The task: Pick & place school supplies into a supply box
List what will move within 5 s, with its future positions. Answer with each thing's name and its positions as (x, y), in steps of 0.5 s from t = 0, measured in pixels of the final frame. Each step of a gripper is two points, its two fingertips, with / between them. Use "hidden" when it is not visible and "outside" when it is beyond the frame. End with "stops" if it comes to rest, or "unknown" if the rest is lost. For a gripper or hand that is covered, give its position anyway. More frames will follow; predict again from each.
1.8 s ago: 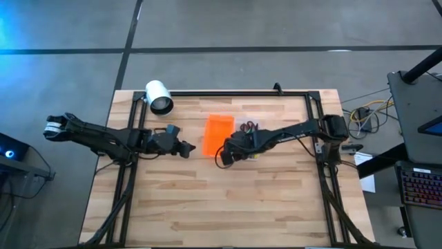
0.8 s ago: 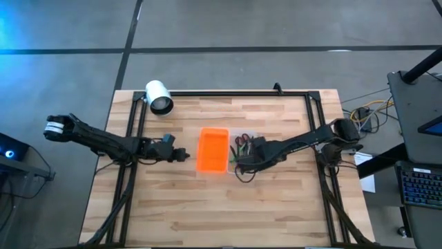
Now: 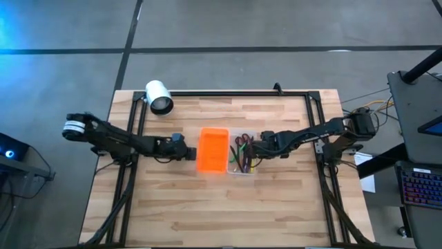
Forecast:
robot's left gripper: (191, 154)/(195, 155) (196, 156)/(196, 156) (203, 151)/(203, 151) (208, 145)/(208, 145) (218, 140)/(218, 140) (218, 140)/(218, 140) (217, 141)/(217, 141) (223, 150)/(223, 150) (223, 153)/(223, 153) (221, 141)/(221, 141) (203, 137)/(203, 137)
robot's right gripper: (261, 154)/(261, 154) (263, 155)/(263, 155) (260, 154)/(260, 154) (263, 155)/(263, 155) (258, 154)/(258, 154) (246, 153)/(246, 153) (249, 155)/(249, 155) (243, 154)/(243, 154) (243, 154)/(243, 154) (250, 140)/(250, 140) (258, 126)/(258, 126)

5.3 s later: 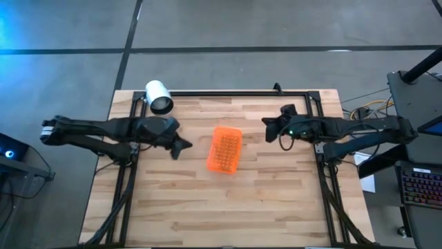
robot's left gripper: (192, 143)/(192, 143) (182, 148)/(182, 148) (174, 153)/(174, 153) (170, 151)/(170, 151) (174, 151)/(174, 151) (174, 144)/(174, 144) stops
robot's right gripper: (262, 119)/(262, 119) (256, 135)/(256, 134) (273, 139)/(273, 139) (278, 139)/(278, 138) (279, 138)/(279, 138) (290, 135)/(290, 135) (280, 142)/(280, 142) (276, 150)/(276, 149) (275, 148)/(275, 147) (280, 144)/(280, 143) (280, 144)/(280, 143)

